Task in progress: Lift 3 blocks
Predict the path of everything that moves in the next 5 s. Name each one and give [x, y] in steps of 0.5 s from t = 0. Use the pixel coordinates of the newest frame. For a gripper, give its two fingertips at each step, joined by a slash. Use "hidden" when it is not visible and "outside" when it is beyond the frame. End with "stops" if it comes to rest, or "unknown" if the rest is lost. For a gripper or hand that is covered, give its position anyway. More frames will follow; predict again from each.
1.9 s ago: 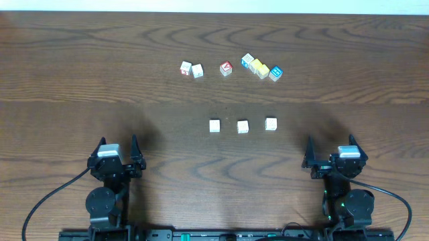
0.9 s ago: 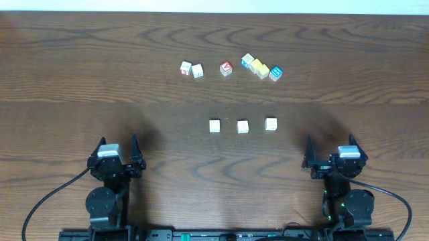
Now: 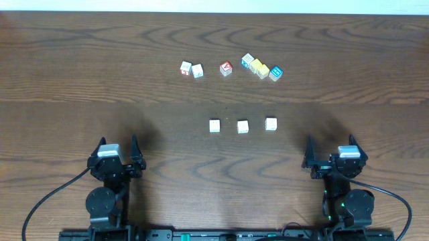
robot's left gripper: [106, 139]/[134, 136] [106, 139]/[134, 136] [134, 129]/[160, 138] [144, 127]/[169, 145] [158, 98]/[178, 109] [169, 120]/[202, 127] [184, 121]/[217, 124] [185, 120]/[217, 117] [196, 127]/[223, 125] [204, 123]/[224, 122] [206, 126]/[224, 125]

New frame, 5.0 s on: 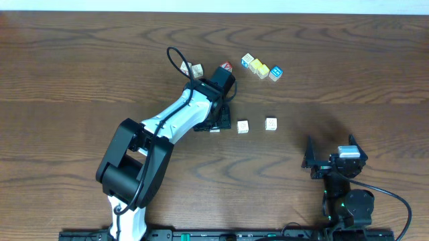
white cube block: [214, 126] [214, 126] [217, 126] [223, 128] [227, 128] stops
robot's left gripper: [206, 126]/[224, 125] [210, 126]/[221, 125] [212, 126]/[220, 125] [220, 129]/[229, 128] [224, 127]/[233, 126] [227, 127]/[235, 126] [227, 128]/[237, 126] [226, 128]/[237, 126] [224, 126]/[236, 125] [221, 118]/[233, 116] [216, 117]/[222, 115]

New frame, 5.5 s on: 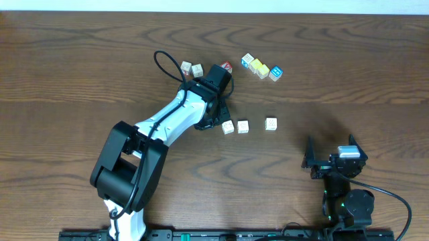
robot's left gripper: [215, 121]/[216, 120] [220, 127]/[221, 126] [222, 126]/[223, 125] [223, 125]/[224, 124] [223, 123]/[224, 123] [200, 114]/[214, 110] [135, 115]/[160, 102] [125, 116]/[150, 101] stops
robot's right gripper: [310, 137]/[347, 136] [310, 137]/[347, 136] [310, 137]/[347, 136] [310, 137]/[347, 136] [310, 137]/[347, 136] [310, 137]/[347, 136] [310, 137]/[347, 136] [294, 143]/[328, 127] [297, 145]/[331, 124] [271, 117]/[295, 105] [271, 121]/[303, 124]

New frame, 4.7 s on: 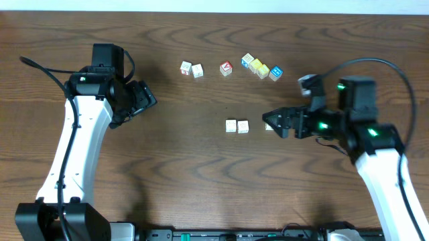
white cube block: [271, 124] hidden hidden hidden hidden hidden hidden hidden [258, 126] stops
robot's right gripper: [264, 116]/[287, 113] [276, 114]/[305, 117] [265, 126]/[291, 126] [260, 127]/[280, 126] [259, 127]/[271, 126] [257, 130]/[265, 129] [254, 129]/[262, 130] [252, 127]/[262, 127] [250, 122]/[264, 123] [281, 112]/[289, 113] [272, 124]/[276, 125]

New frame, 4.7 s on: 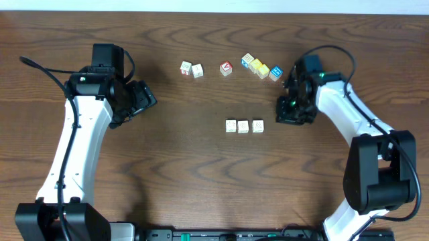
robot's left gripper: [125, 116]/[150, 101] [133, 115]/[158, 101] [189, 126]/[189, 125] [206, 131]/[207, 131] [215, 126]/[216, 126] [217, 126]/[218, 125] [221, 130]/[222, 129] [221, 130]/[222, 129] [221, 130]/[222, 129] [224, 130]/[224, 130] [225, 130]/[226, 130]
robot's right gripper: [276, 120]/[281, 121] [273, 122]/[273, 122] [273, 124]/[273, 124] [269, 125]/[269, 125] [269, 125]/[269, 125] [268, 125]/[268, 125] [263, 127]/[263, 127] [260, 126]/[260, 126] stops

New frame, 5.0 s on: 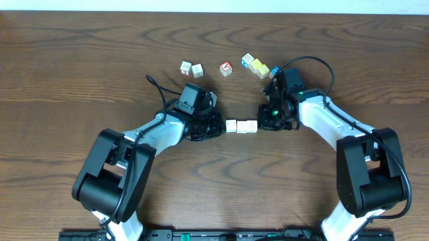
robot's left gripper: [225, 130]/[226, 130] [226, 131]/[227, 131] [206, 120]/[207, 120] [196, 124]/[197, 124] [195, 124]/[196, 123] [195, 124]/[196, 124] [195, 124]/[196, 124] [195, 124]/[196, 124] [195, 124]/[196, 124] [195, 124]/[196, 124] [200, 122]/[201, 122]
robot's right gripper: [258, 125]/[258, 125] [258, 124]/[258, 124] [269, 125]/[269, 125] [247, 144]/[247, 144] [242, 140]/[242, 140] [242, 138]/[242, 138] [242, 136]/[242, 136] [242, 135]/[242, 135] [241, 134]/[241, 134] [245, 136]/[245, 136] [278, 113]/[278, 113]

